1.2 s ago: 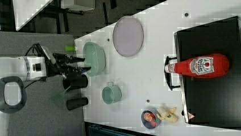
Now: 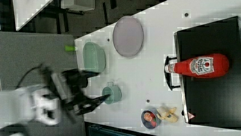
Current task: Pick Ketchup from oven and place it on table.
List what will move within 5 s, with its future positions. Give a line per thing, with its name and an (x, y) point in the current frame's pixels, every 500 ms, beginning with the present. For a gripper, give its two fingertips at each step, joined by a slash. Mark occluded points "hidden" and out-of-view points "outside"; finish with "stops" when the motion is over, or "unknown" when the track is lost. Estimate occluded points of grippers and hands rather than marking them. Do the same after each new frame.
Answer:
red ketchup bottle: (200, 66) (200, 66) (200, 66) (200, 67) (200, 70) (201, 69) (190, 67) (159, 65) (136, 67) (115, 70) (104, 71)
black two-finger gripper: (99, 74)/(111, 95) (140, 69)/(148, 94) (174, 61)/(179, 89) (195, 50)/(197, 77) (202, 55)/(202, 83) (204, 56)/(203, 81) (191, 55)/(191, 79) (159, 51)/(162, 79) (136, 56)/(141, 78) (115, 62)/(121, 77) (104, 67)/(112, 76)

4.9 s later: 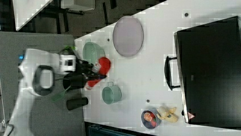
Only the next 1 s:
red ketchup bottle: (99, 72) (120, 70) (140, 74)
black two-finger gripper: (99, 67)/(107, 77) (120, 66)/(127, 75) (138, 70)/(145, 81)

